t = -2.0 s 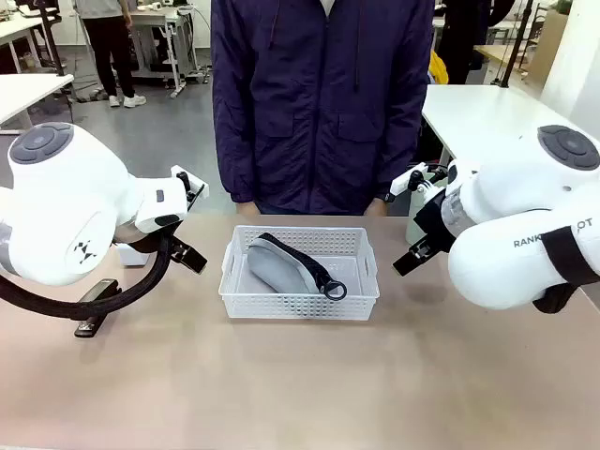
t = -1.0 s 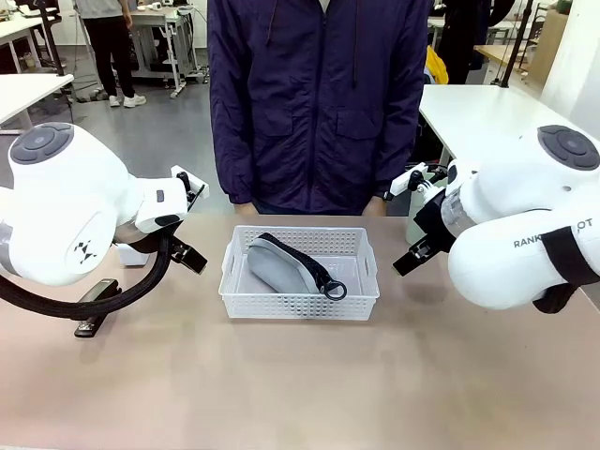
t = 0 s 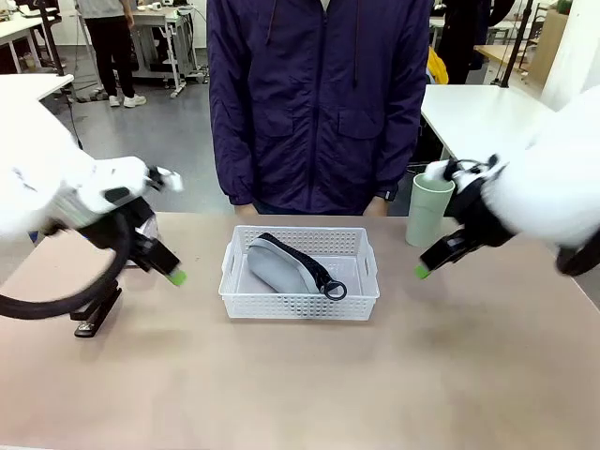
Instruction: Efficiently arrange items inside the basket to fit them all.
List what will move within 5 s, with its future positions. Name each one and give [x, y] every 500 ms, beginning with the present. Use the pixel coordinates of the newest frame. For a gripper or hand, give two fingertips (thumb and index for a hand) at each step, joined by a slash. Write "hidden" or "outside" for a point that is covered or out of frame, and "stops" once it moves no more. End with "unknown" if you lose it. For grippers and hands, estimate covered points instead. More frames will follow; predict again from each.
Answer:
gray zippered pouch: [290, 270] [290, 270] [291, 268] [303, 258] [338, 262] stops
hand on the left: [258, 226]/[250, 238] [266, 220]/[257, 236] [275, 216]/[264, 233] [292, 219]/[285, 232] [332, 213]/[326, 229] [319, 215]/[313, 235] [252, 210]/[245, 218] [224, 226]/[217, 237] [219, 227]/[212, 238] [218, 227]/[212, 238] [236, 227]/[229, 239]
hand on the right: [363, 219]/[368, 233] [335, 226]/[342, 241] [310, 233]/[320, 246] [303, 238]/[322, 241] [333, 243]/[350, 249] [335, 235]/[351, 250] [331, 204]/[337, 213] [333, 218]/[341, 230] [335, 222]/[342, 233] [337, 222]/[343, 234] [348, 223]/[354, 235]
robot's left gripper: [183, 282]/[155, 268] [58, 186]/[47, 198] outside outside outside outside outside [13, 209]/outside [95, 212]/[57, 220] [98, 219]/[59, 222] [125, 227]/[84, 222]
robot's right gripper: [450, 261]/[419, 273] [561, 234]/[551, 208] outside outside outside stops

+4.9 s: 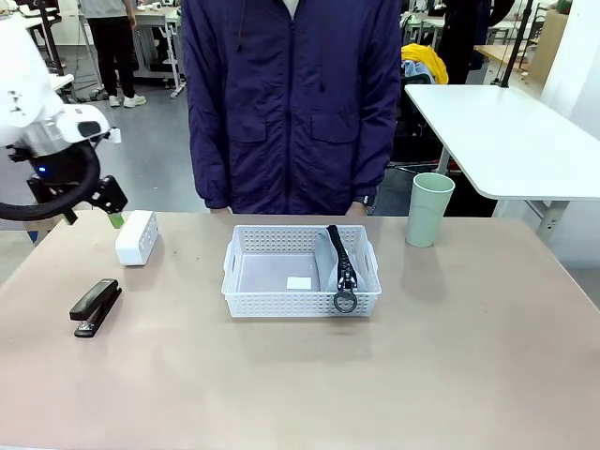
white power strip: [137, 238] [137, 238] [137, 238] [137, 238] [137, 238] [137, 238] [135, 238] [131, 232] [115, 232] [93, 238] [82, 237]
hand on the left: [232, 228]/[225, 239] [252, 226]/[245, 238] stops
hand on the right: [344, 223]/[350, 235] [364, 224]/[369, 236] stops
robot's left gripper: [118, 226]/[76, 221] [143, 223]/[103, 222] [150, 219]/[110, 219] [154, 229]/[114, 231] [160, 243]/[121, 245] [153, 246]/[127, 246] [146, 248]/[124, 248] [145, 247]/[124, 247] [121, 218]/[99, 220] [90, 256]/[69, 257] [90, 256]/[69, 257]

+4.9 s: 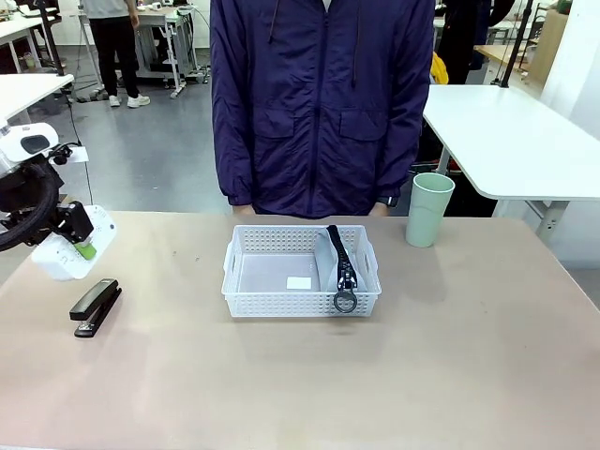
white power strip: [75, 244] [112, 208] [192, 203] [279, 217] [285, 232] [287, 242] [285, 251] [283, 259] [281, 266] stops
hand on the right: [367, 224]/[373, 236] [366, 223]/[372, 236] [365, 223]/[371, 235] [364, 222]/[370, 234] [363, 221]/[368, 233] [362, 221]/[367, 233] [362, 221]/[367, 233] [362, 221]/[367, 233] [360, 219]/[365, 232] [350, 208]/[352, 223] [339, 197]/[338, 215]
robot's left gripper: [90, 256]/[69, 257] [109, 241]/[87, 241] [229, 195]/[208, 187] [286, 240]/[272, 228] [288, 245]/[275, 233] [291, 257]/[278, 245] [291, 283]/[277, 271] [289, 284]/[269, 267] [288, 290]/[265, 269] [296, 263]/[268, 245] [287, 224]/[255, 216]

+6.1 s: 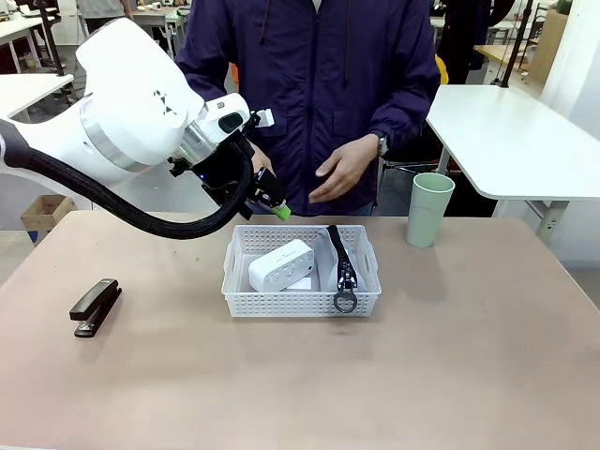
white power strip: [281, 266] [281, 268] [280, 279] [277, 290] stops
hand on the left: [275, 177]/[265, 194] [276, 227]/[256, 252] [282, 249]/[246, 280] [285, 244]/[246, 276] [281, 215]/[257, 234] [261, 187]/[262, 195] outside outside outside [251, 228]/[244, 239] [255, 226]/[248, 238]
hand on the right: [317, 173]/[309, 197] [312, 208]/[312, 237] [313, 228]/[316, 270] [318, 233]/[322, 280] [305, 196]/[303, 246] [318, 184]/[313, 201] [327, 204]/[328, 218] [337, 223]/[343, 235] [350, 224]/[356, 236] [363, 224]/[369, 236] [368, 224]/[374, 236]
robot's left gripper: [284, 214]/[251, 213] [162, 171]/[140, 183] outside outside outside outside outside [52, 277]/[19, 289] [64, 273]/[29, 283] [84, 254]/[40, 256] [115, 278]/[68, 275]

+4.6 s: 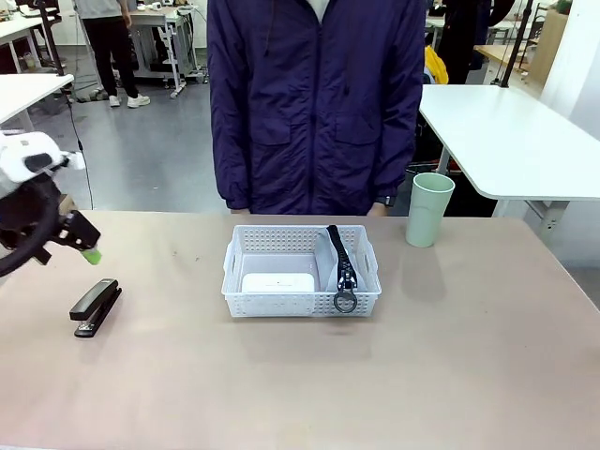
black stapler: [96, 307] [96, 307] [96, 307] [96, 307] [96, 307] [82, 290] [45, 248] [8, 206] [2, 204] [3, 211] [142, 172]
hand on the left: [251, 228]/[244, 239] [256, 225]/[249, 237] [261, 223]/[254, 236] [262, 222]/[255, 235] [260, 221]/[253, 235] [258, 221]/[251, 235] stops
robot's left gripper: [92, 259]/[47, 259] [118, 285]/[72, 281] [118, 317]/[74, 309] [119, 317]/[75, 311] [107, 316]/[96, 315] [109, 312]/[92, 311] [93, 286]/[75, 288] [13, 217]/[4, 225] outside [5, 217]/outside [161, 180]/[154, 175]

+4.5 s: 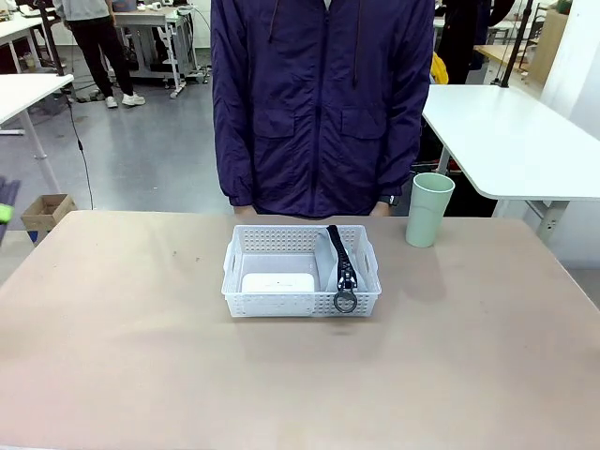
black stapler: [3, 211] [142, 172] [232, 196] [252, 207] [270, 220] [276, 245] [275, 262] stops
hand on the left: [257, 225]/[249, 237] [257, 225]/[249, 237] [257, 225]/[249, 237] outside outside [255, 225]/[247, 237] [254, 225]/[247, 237] [254, 225]/[246, 237] [252, 225]/[245, 237] outside [269, 197]/[272, 209]
hand on the right: [369, 223]/[375, 235] [368, 223]/[374, 235] [367, 222]/[373, 234] [367, 222]/[373, 234] [366, 222]/[372, 234] [366, 221]/[371, 234] [366, 221]/[371, 233] [364, 220]/[370, 233] [362, 220]/[368, 233] [347, 216]/[356, 226] [310, 184]/[298, 208]
robot's left gripper: [5, 217]/outside [161, 180]/[154, 175] [240, 209]/[237, 197] [262, 222]/[259, 209] [279, 229]/[275, 217] [287, 256]/[282, 246] [279, 272]/[273, 263] [281, 277]/[268, 254] [279, 273]/[267, 251] [271, 250]/[260, 222] [184, 229]/[173, 206]

